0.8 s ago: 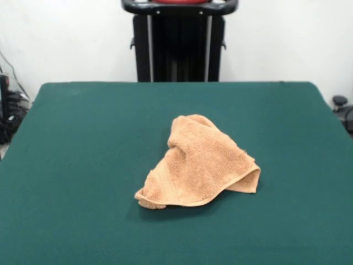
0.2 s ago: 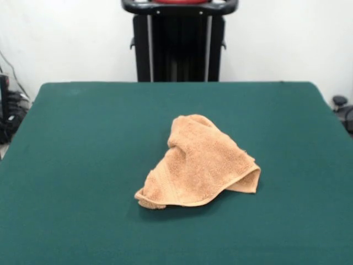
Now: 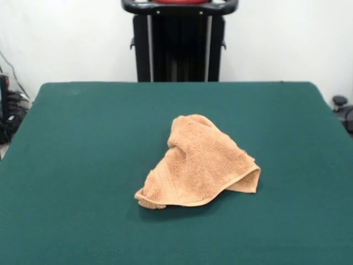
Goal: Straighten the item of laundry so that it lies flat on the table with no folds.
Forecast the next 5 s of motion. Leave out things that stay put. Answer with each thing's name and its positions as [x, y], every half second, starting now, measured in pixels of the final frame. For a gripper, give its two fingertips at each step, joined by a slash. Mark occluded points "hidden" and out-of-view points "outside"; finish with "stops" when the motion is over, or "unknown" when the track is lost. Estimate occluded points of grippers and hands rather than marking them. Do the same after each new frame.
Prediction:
gripper: outside [269, 9]/[247, 8] [269, 28]/[247, 27] [270, 47]/[248, 46] [256, 71]/[235, 67] [238, 83]/[219, 76] [236, 84]/[220, 74] [242, 80]/[227, 67] [245, 86]/[230, 73] [245, 105]/[228, 93] [248, 113]/[233, 101]

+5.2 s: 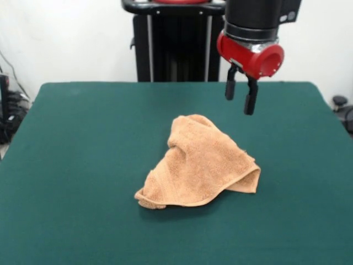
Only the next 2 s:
gripper: [246, 114]/[232, 102] [248, 117]/[235, 105] [238, 130]/[227, 119] [221, 143]/[212, 131] [221, 146]/[211, 135]

